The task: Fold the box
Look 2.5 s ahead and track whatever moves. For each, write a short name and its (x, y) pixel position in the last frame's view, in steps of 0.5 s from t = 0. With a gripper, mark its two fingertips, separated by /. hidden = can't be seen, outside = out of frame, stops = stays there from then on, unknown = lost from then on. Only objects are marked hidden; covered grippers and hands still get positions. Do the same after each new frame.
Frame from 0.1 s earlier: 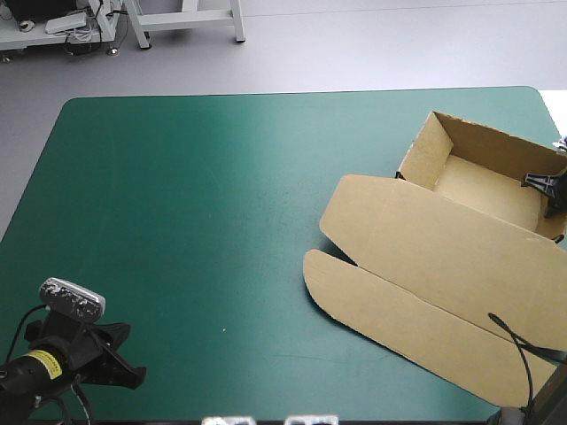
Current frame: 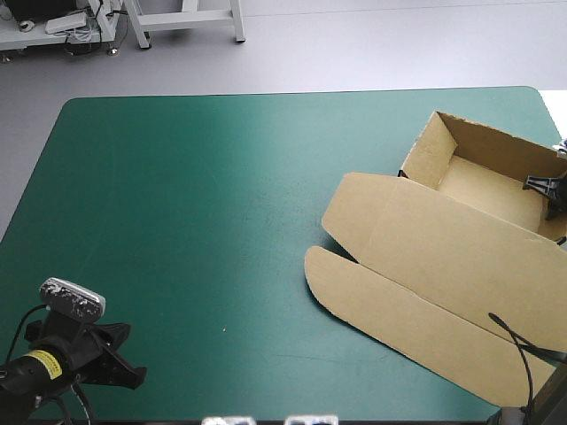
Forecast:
left gripper: (124, 338)/(138, 379) (124, 338)/(138, 379) (124, 338)/(138, 379) (124, 338)/(138, 379) (118, 347)/(134, 389) (109, 359)/(128, 403)
right gripper: (547, 219)/(555, 222) (550, 205)/(560, 209) (554, 191)/(564, 195) (554, 185)/(565, 193) (529, 235)/(557, 246) (495, 304)/(543, 314)

